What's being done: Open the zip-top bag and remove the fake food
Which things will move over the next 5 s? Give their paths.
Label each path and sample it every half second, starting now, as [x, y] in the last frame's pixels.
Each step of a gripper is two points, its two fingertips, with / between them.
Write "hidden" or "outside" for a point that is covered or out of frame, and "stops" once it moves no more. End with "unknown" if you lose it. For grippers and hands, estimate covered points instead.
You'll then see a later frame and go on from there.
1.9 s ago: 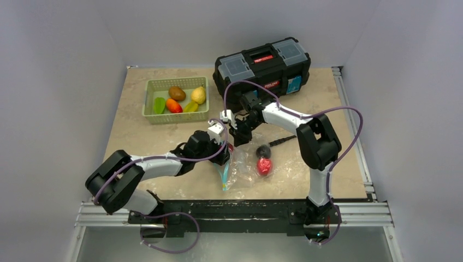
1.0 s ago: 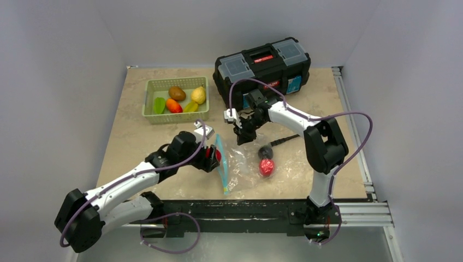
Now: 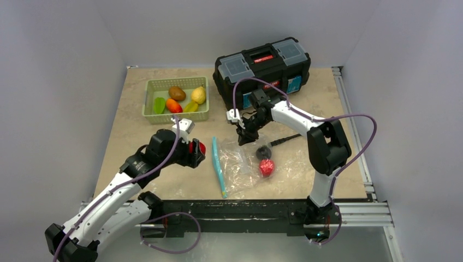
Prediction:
smooth red fake apple: [198, 148] [194, 140] [190, 130] [186, 116] [183, 106] [179, 98] [175, 92] [179, 96] [183, 101] stops
robot's left gripper: [191, 151]/[203, 156] [186, 142]/[200, 146] [183, 133]/[197, 136] [180, 119]/[193, 120] [176, 111]/[189, 111] [173, 104]/[186, 102] [170, 100]/[183, 97] [171, 100]/[183, 96] [168, 99]/[186, 94] [162, 96]/[182, 91] [156, 112]/[176, 109]
robot's right gripper: [239, 145]/[239, 142] [240, 144]/[239, 141] [240, 143]/[239, 141] [241, 143]/[240, 140] [241, 143]/[240, 140] [241, 143]/[240, 140] [241, 143]/[240, 141] [241, 144]/[240, 141] [242, 144]/[241, 141] [244, 141]/[243, 138] [253, 142]/[252, 136]

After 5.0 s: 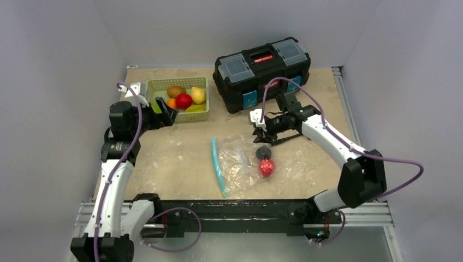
robot's left gripper: [156, 113]/[177, 111] [167, 127]/[185, 128] [174, 138]/[190, 140] [181, 146]/[194, 147] [187, 153]/[202, 155] [187, 153]/[202, 155] [189, 154]/[204, 157] [190, 160]/[206, 163] [192, 161]/[207, 164] [194, 163]/[207, 165] [194, 166]/[208, 168]
robot's right gripper: [254, 142]/[253, 135] [264, 140]/[264, 125] [267, 143]/[267, 126] [270, 148]/[272, 129] [270, 148]/[272, 129] [270, 148]/[271, 129] [270, 148]/[272, 129] [270, 148]/[272, 129] [270, 148]/[272, 129] [267, 153]/[267, 140] [266, 152]/[266, 146]

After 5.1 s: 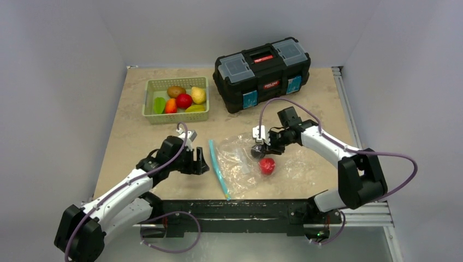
dark fake plum: [258, 151] [252, 151] [251, 151] [250, 152] [249, 152] [245, 153] [242, 153] stops
robot's left gripper: [196, 166]/[208, 168] [203, 167]/[212, 169] [204, 166]/[209, 168] [212, 170]/[218, 170] [216, 167]/[223, 166] [207, 166]/[217, 166] [207, 175]/[217, 174] [213, 173]/[220, 171] [218, 168]/[220, 168] [224, 156]/[225, 156] [225, 155]/[226, 154]
robot's right gripper: [265, 153]/[265, 148] [260, 152]/[260, 149] [259, 153]/[259, 150] [260, 154]/[258, 147] [257, 156]/[253, 144] [254, 154]/[252, 149] [253, 152]/[252, 151] [253, 152]/[253, 152] [253, 152]/[252, 152] [253, 156]/[251, 146] [253, 155]/[249, 140]

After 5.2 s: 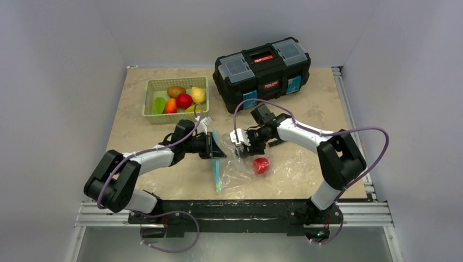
clear zip-top bag with blue seal: [241, 163] [239, 164] [239, 165] [239, 166] [240, 165] [242, 162] [244, 162] [245, 165] [246, 166] stops
dark fake plum: [241, 151] [233, 153] [231, 154] [229, 155] [230, 154] [233, 153] [236, 154] [236, 157] [237, 159] stops
robot's left gripper: [225, 156]/[226, 155] [225, 156]/[225, 156] [224, 157]/[225, 157] [225, 159]/[226, 159] [223, 158]/[227, 158] [210, 155]/[221, 156] [192, 145]/[209, 154] [206, 144]/[213, 163] [217, 153]/[220, 164] [223, 154]/[227, 164] [221, 160]/[229, 175]
robot's right gripper: [249, 155]/[247, 145] [245, 156]/[245, 156] [247, 159]/[241, 143] [240, 159]/[237, 152] [239, 156]/[238, 155] [244, 154]/[244, 153] [248, 153]/[248, 152] [247, 155]/[246, 154] [247, 154]/[247, 154] stops

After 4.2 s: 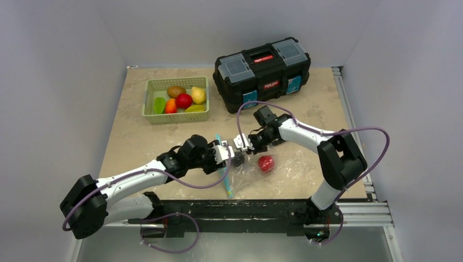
dark fake plum: [237, 159] [238, 160] [240, 161] [240, 161] [241, 160] [238, 161] [235, 162] [232, 163] [228, 164] [225, 165] [222, 165]
robot's left gripper: [219, 153]/[222, 164] [223, 158]/[228, 169] [225, 156]/[233, 172] [232, 151]/[242, 168] [234, 151]/[244, 167] [237, 148]/[246, 162] [239, 150]/[246, 161] [236, 150]/[243, 161] [231, 152]/[238, 163] [227, 152]/[235, 163] [223, 152]/[230, 163]

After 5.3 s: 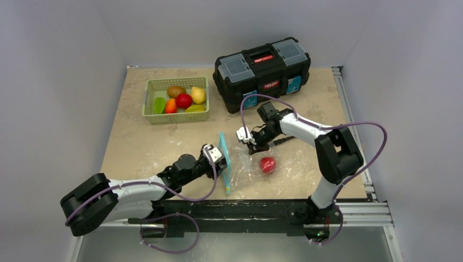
dark fake plum: [219, 164] [213, 159] [202, 136] [190, 121] [178, 107] [175, 104] [178, 109] stops
robot's left gripper: [220, 152]/[227, 163] [212, 149]/[221, 159] [197, 127]/[209, 133] [175, 99]/[187, 101] [167, 98]/[179, 98] [163, 101]/[178, 99] [157, 97]/[177, 94] [149, 100]/[169, 93] [152, 114]/[170, 107] [172, 137]/[189, 135] [180, 151]/[197, 152]
robot's right gripper: [249, 154]/[249, 154] [250, 154]/[249, 153] [250, 154]/[249, 153] [250, 154]/[249, 154] [249, 154]/[249, 153] [250, 154]/[249, 153] [250, 155]/[249, 153] [251, 157]/[249, 152] [253, 161]/[247, 144] [259, 153]/[254, 132] [264, 157]/[260, 133]

